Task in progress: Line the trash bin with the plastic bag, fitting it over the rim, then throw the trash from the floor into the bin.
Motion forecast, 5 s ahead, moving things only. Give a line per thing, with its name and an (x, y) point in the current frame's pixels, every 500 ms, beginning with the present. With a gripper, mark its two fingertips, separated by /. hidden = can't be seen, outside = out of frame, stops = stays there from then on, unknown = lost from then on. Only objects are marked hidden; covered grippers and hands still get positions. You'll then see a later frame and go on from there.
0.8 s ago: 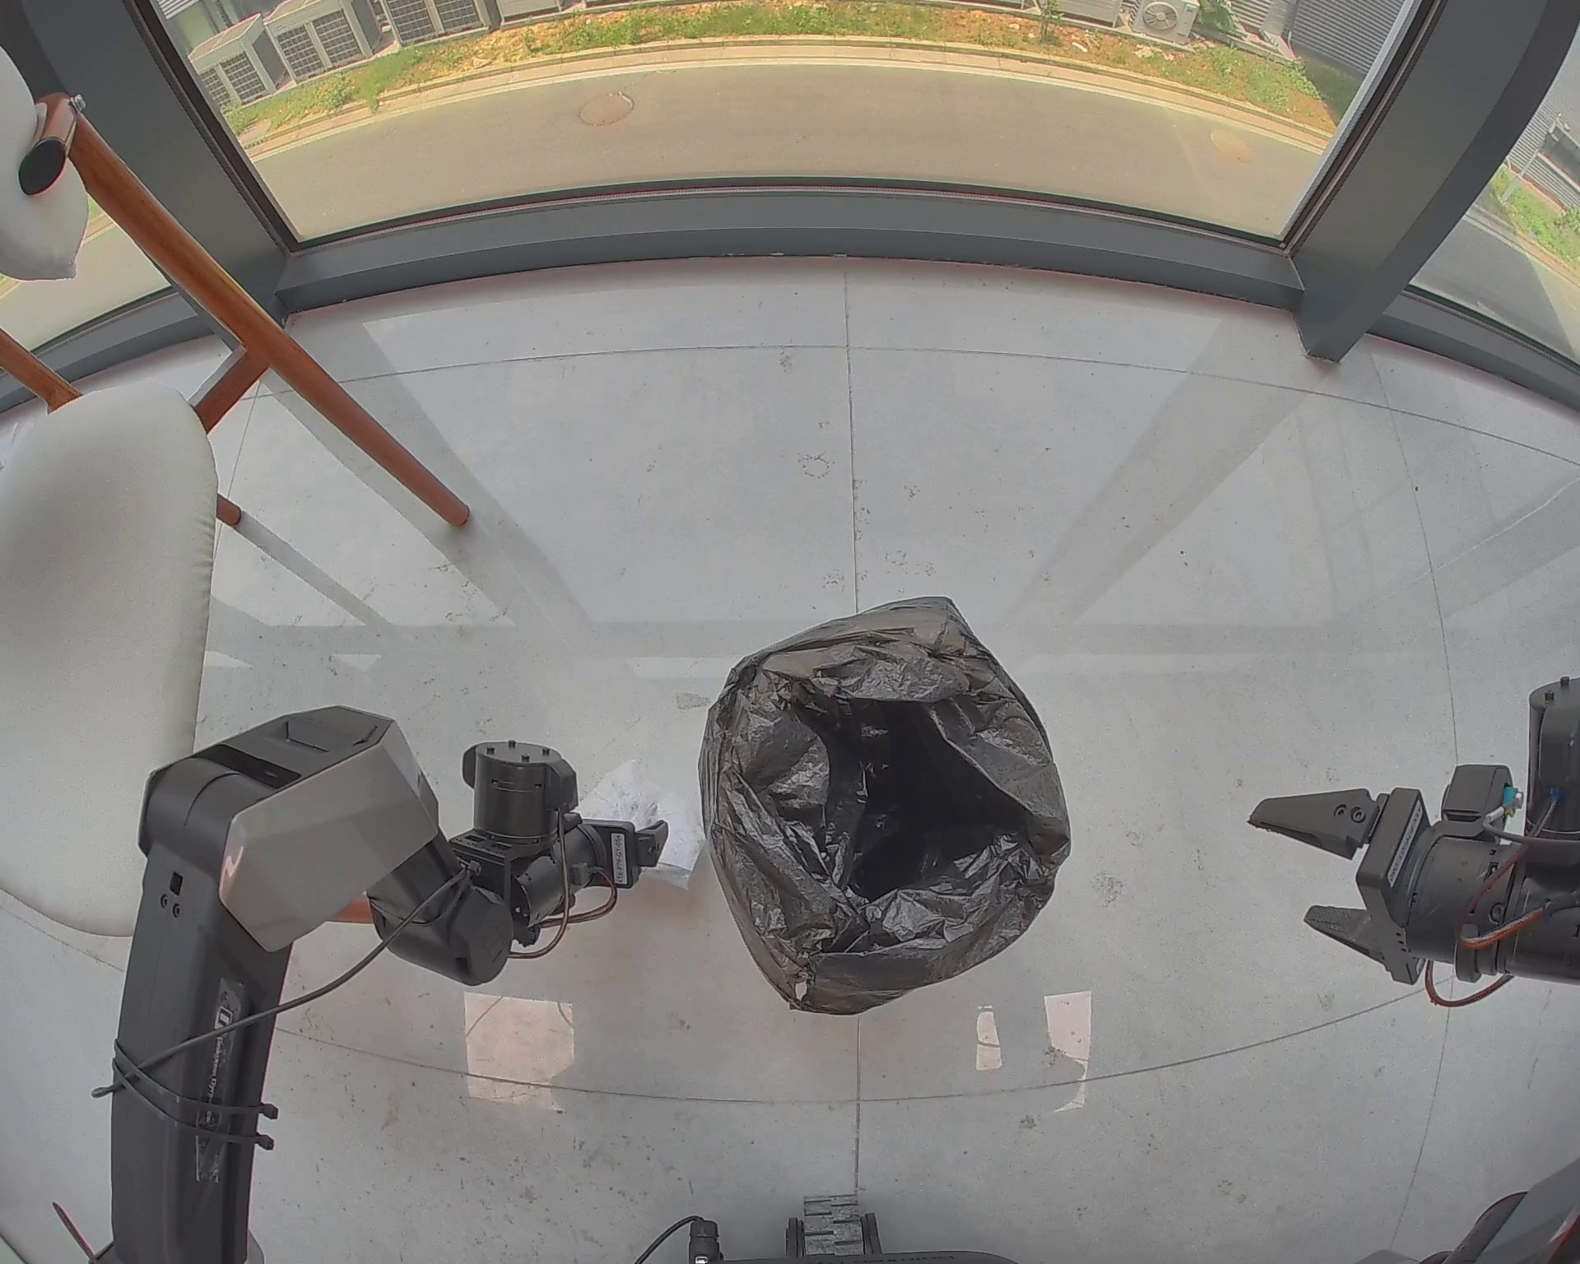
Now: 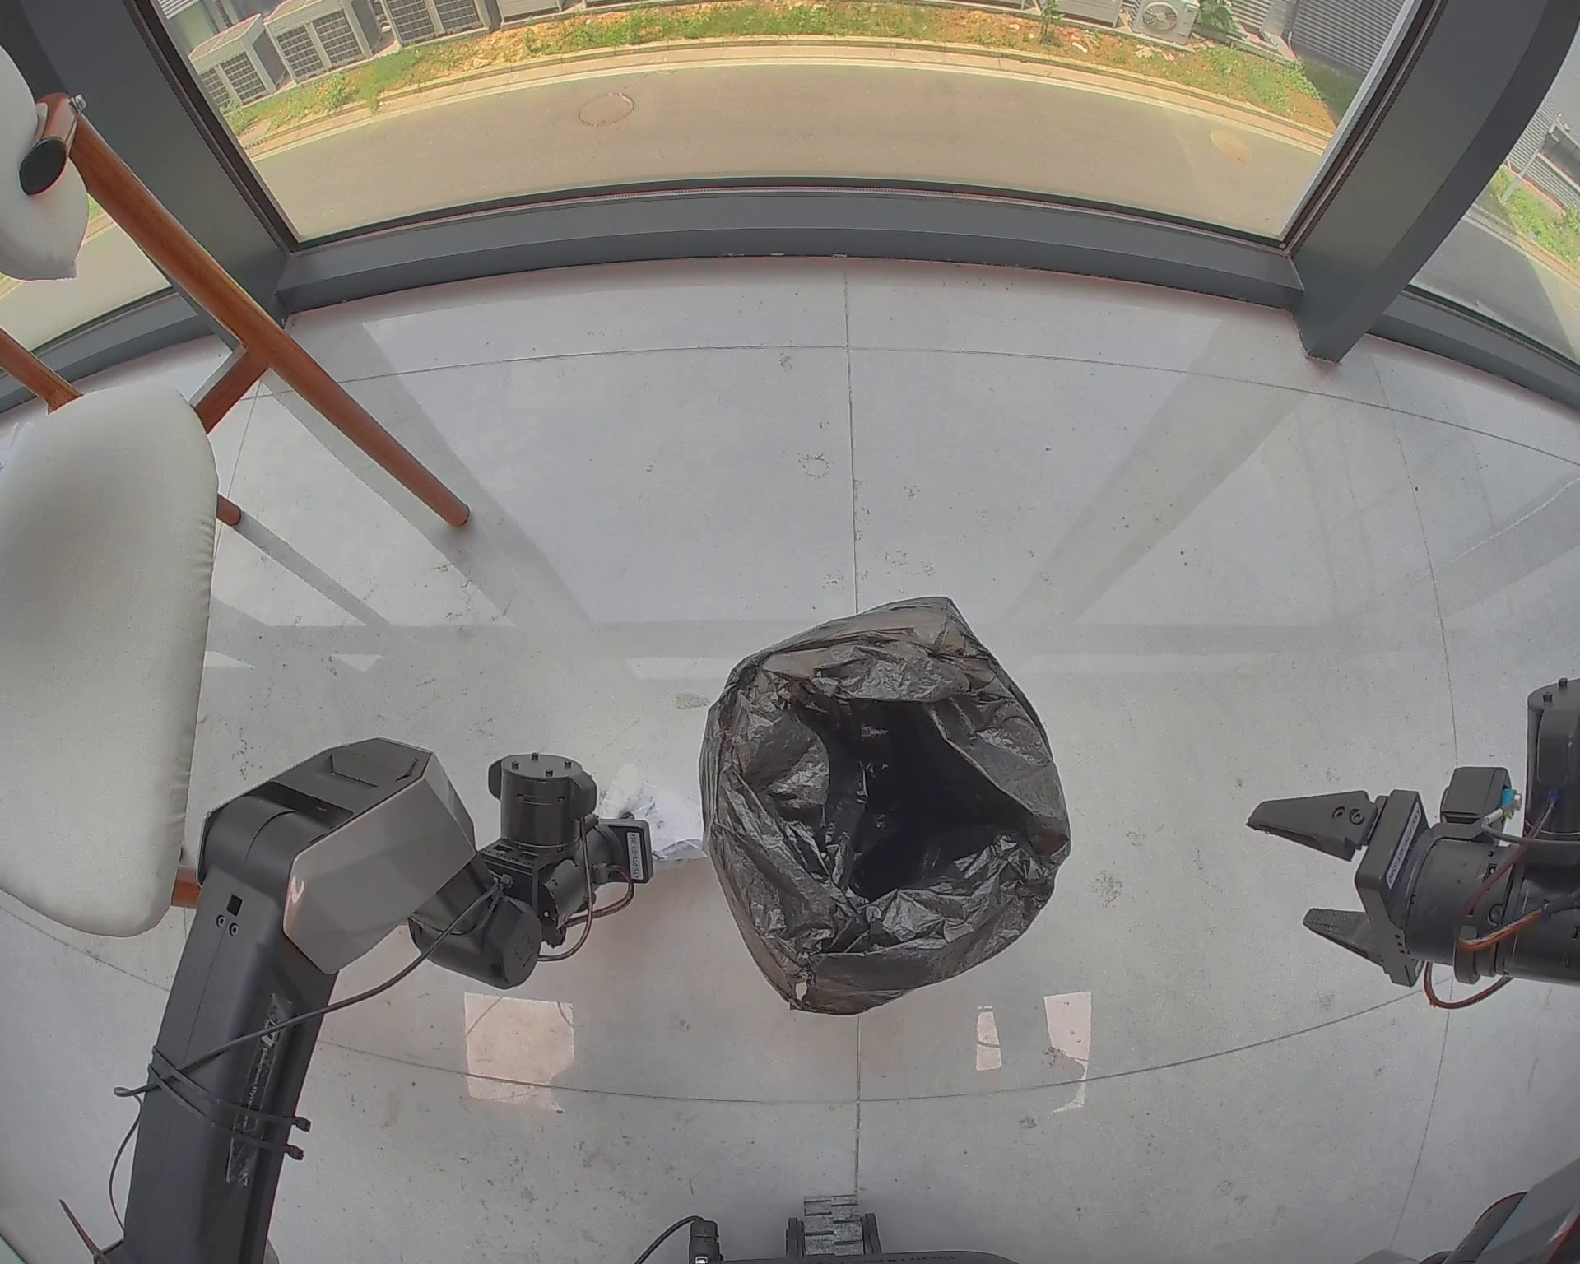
crumpled white paper: (644, 820) (686, 750) (728, 680) (770, 610) (821, 708) (865, 792) (880, 816) (895, 840) (904, 854) stops
robot's left gripper: (612, 821)/(624, 822) (584, 709)/(598, 709) (542, 606)/(559, 606) (706, 590)/(726, 593) (799, 590)/(820, 594) (743, 591)/(895, 627) (532, 574)/(676, 575) (198, 668)/(303, 655) (94, 935)/(199, 965) (125, 1076)/(243, 1152) (112, 1072)/(227, 1144)
robot's right gripper: (1255, 826)/(1309, 919) (1260, 839)/(1315, 931) (1287, 885)/(1336, 970) (1301, 898)/(1346, 981) (1307, 899)/(1350, 981) (1318, 927)/(1359, 1005) (1363, 898)/(1399, 974) (1482, 841)/(1527, 864) (1515, 958)/outside (1466, 1068)/(1552, 1006) (1461, 1078)/(1549, 1006)

